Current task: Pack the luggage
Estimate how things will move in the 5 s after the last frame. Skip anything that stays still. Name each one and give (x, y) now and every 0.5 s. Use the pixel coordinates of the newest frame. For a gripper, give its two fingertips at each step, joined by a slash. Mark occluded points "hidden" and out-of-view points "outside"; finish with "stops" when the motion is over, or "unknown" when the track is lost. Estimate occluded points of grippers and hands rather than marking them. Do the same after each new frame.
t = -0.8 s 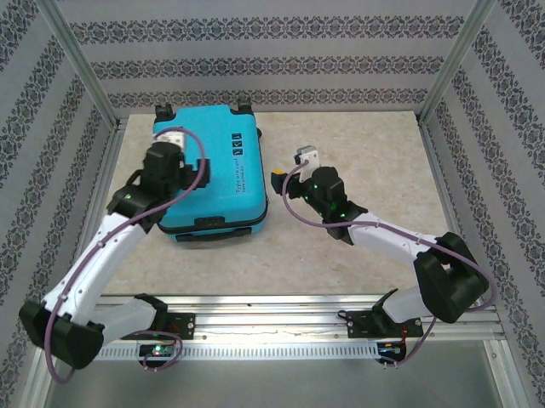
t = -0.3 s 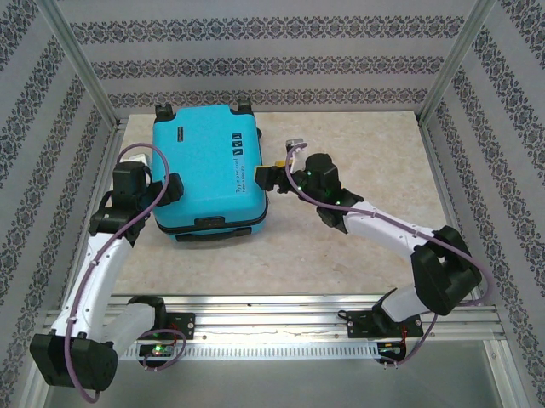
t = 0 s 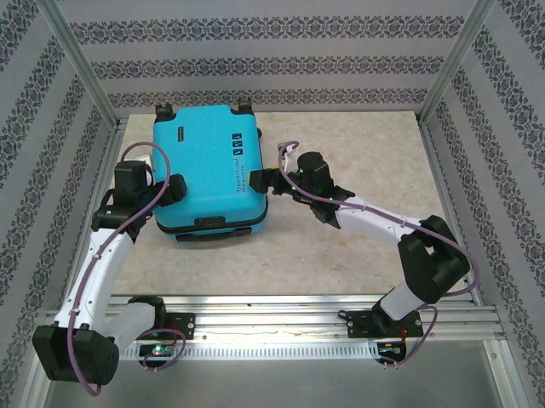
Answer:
turquoise hard-shell suitcase: (210, 172) (213, 167) (241, 161) (266, 157) (280, 156) stops
robot's left gripper: (150, 190)/(179, 182) (157, 184)/(180, 176) (190, 177)/(214, 174) (224, 169)/(247, 170) (235, 167)/(263, 169) (209, 153)/(243, 158) (151, 159)/(188, 155) (139, 184)/(173, 178) (149, 201)/(179, 197) (155, 193)/(184, 190) (155, 192)/(184, 189)
robot's right gripper: (249, 174)/(268, 171) (249, 172)/(264, 171) (274, 163)/(291, 164) (307, 160)/(325, 164) (315, 158)/(332, 163) (326, 154)/(350, 158) (364, 155)/(393, 164) (360, 177)/(390, 180) (361, 172)/(392, 175) (360, 174)/(391, 177) (354, 194)/(382, 195)

